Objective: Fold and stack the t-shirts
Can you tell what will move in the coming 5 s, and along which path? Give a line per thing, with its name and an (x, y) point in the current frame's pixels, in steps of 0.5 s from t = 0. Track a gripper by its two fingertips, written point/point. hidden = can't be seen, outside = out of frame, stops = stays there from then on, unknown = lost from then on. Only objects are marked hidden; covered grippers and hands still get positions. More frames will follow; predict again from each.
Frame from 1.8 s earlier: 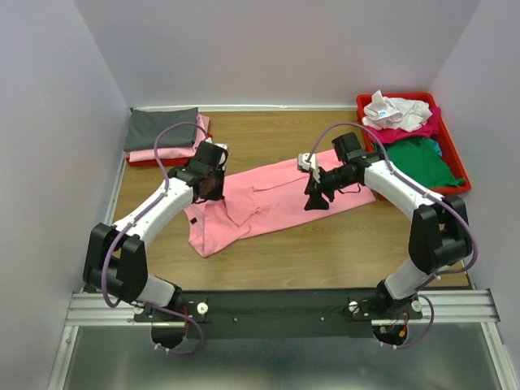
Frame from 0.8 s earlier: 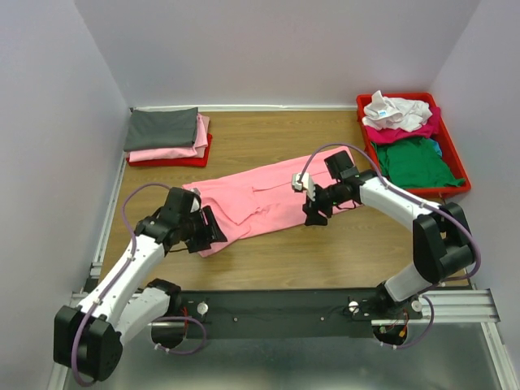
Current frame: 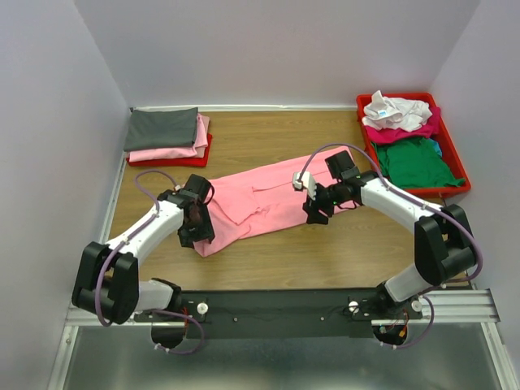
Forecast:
robot's left gripper: (194, 247)/(210, 242) (199, 248)/(211, 246) (206, 248)/(206, 248) (205, 248)/(205, 248) (203, 247)/(203, 247) (201, 247)/(201, 247) (201, 248)/(201, 248) (204, 242)/(215, 240) (184, 189)/(209, 185) (156, 194)/(179, 189) (162, 195)/(184, 189)
robot's right gripper: (307, 223)/(309, 207) (307, 223)/(309, 207) (310, 233)/(308, 216) (309, 231)/(307, 219) (307, 223)/(307, 216) (312, 222)/(312, 222) (316, 224)/(316, 224) (308, 219)/(308, 203) (246, 232)/(245, 218) (244, 233)/(244, 222) (244, 227)/(244, 224)

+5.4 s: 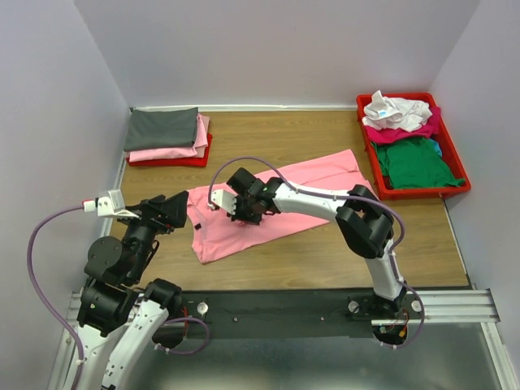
pink t-shirt: (275, 206) (275, 206) (275, 206) (275, 206) (275, 206) (275, 206) (275, 206) (275, 206) (263, 205) (248, 203) (245, 202)
robot's left gripper: (164, 195)/(186, 190) (168, 197)/(190, 191) (203, 210)/(221, 199) (202, 195)/(223, 186) (199, 198)/(219, 188) (194, 201)/(214, 190) (195, 206)/(214, 193) (177, 214)/(189, 202) (188, 201)/(188, 201) (157, 193)/(160, 190) (131, 172)/(154, 156)
robot's right gripper: (247, 221)/(247, 221) (252, 209)/(256, 198) (295, 194)/(302, 173) (340, 239)/(336, 218) (337, 227)/(335, 211) (335, 220)/(335, 218) (342, 239)/(341, 232) (327, 224)/(330, 202) (325, 226)/(330, 205) (327, 228)/(330, 208) (329, 221)/(329, 202)

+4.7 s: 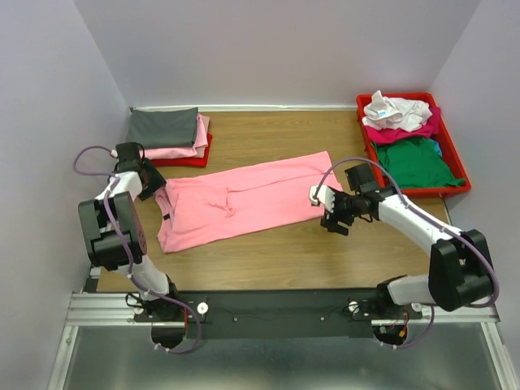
pink t-shirt: (245, 202) (245, 202) (259, 206) (295, 220) (300, 221) (301, 221) (301, 221) (303, 210) (309, 194) (312, 189) (312, 189)
robot's left gripper: (151, 194)/(163, 184) (129, 169)/(154, 154) (143, 177)/(167, 164) (160, 172)/(184, 164) (203, 193)/(225, 188) (179, 178)/(206, 175) (177, 180)/(204, 177) (177, 179)/(204, 177) (192, 177)/(216, 175) (229, 176)/(242, 170) (237, 166)/(243, 163)
robot's right gripper: (329, 230)/(331, 208) (328, 214)/(329, 202) (343, 219)/(343, 219) (382, 252)/(382, 252) (354, 223)/(361, 201) (263, 185)/(269, 175) (239, 191)/(245, 184) (247, 180)/(247, 180) (280, 130)/(292, 129) (296, 139)/(314, 124) (323, 201)/(338, 179)

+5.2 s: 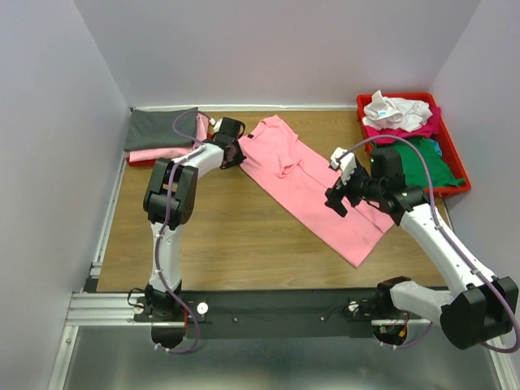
pink t-shirt: (312, 189) (289, 181) (289, 181) (289, 181) (289, 181) (290, 184) (293, 200) (297, 216) (299, 226) stops
robot's left gripper: (238, 161)/(238, 161) (211, 145)/(220, 142) (228, 135)/(242, 138) (304, 235)/(313, 248) (327, 237)/(335, 249) (326, 246)/(329, 251) (319, 275)/(319, 275) (311, 304)/(316, 313) (270, 221)/(291, 226) (231, 183)/(243, 176) (223, 173)/(235, 166)
robot's right gripper: (326, 203)/(341, 180) (335, 224)/(345, 201) (343, 205)/(360, 187) (356, 183)/(378, 173) (356, 191)/(377, 182) (356, 191)/(376, 182) (360, 213)/(375, 195) (362, 256)/(359, 227) (351, 228)/(354, 205) (313, 168)/(325, 165) (295, 156)/(304, 156)

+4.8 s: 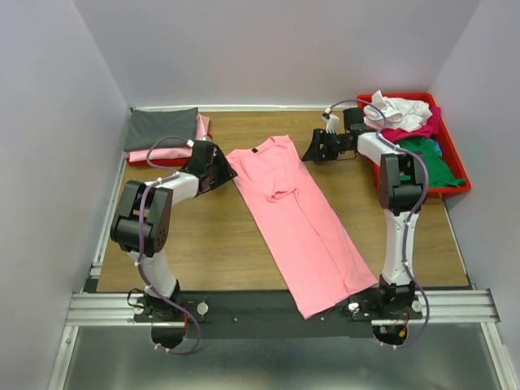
pink t-shirt: (299, 226) (299, 226) (299, 220) (298, 210) (296, 201) stops
robot's left gripper: (224, 180)/(236, 173) (226, 165)/(235, 160) (233, 146)/(235, 145) (237, 120)/(242, 117) (214, 114)/(236, 116) (299, 215)/(308, 235) (287, 269)/(296, 286) (286, 267)/(292, 280) (286, 271)/(290, 278) (285, 275)/(285, 275) (291, 275)/(291, 275)
robot's right gripper: (302, 160)/(312, 160) (294, 152)/(297, 152) (294, 144)/(294, 144) (308, 128)/(308, 128) (309, 133)/(326, 132) (343, 228)/(337, 202) (346, 256)/(338, 230) (346, 260)/(339, 234) (348, 263)/(341, 238) (349, 269)/(342, 247) (348, 271)/(342, 252)

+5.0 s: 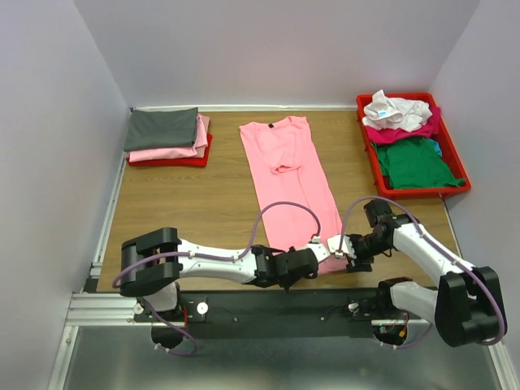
pink t-shirt: (294, 198) (293, 198) (290, 189) (289, 179) (288, 168) (288, 166) (287, 165) stops
robot's left gripper: (291, 275)/(291, 275) (290, 276)/(290, 276) (286, 260)/(286, 260) (274, 203)/(274, 203) (264, 176)/(264, 176) (261, 170)/(261, 170) (259, 168)/(259, 168) (239, 150)/(255, 155) (243, 153)/(258, 167) (265, 199)/(270, 217) (270, 199)/(274, 216)
robot's right gripper: (348, 271)/(342, 252) (345, 261)/(344, 259) (341, 242)/(341, 242) (327, 190)/(327, 190) (316, 159)/(316, 159) (312, 153)/(312, 153) (310, 152)/(310, 152) (308, 142)/(317, 132) (320, 180)/(325, 160) (330, 201)/(330, 180) (329, 207)/(328, 188)

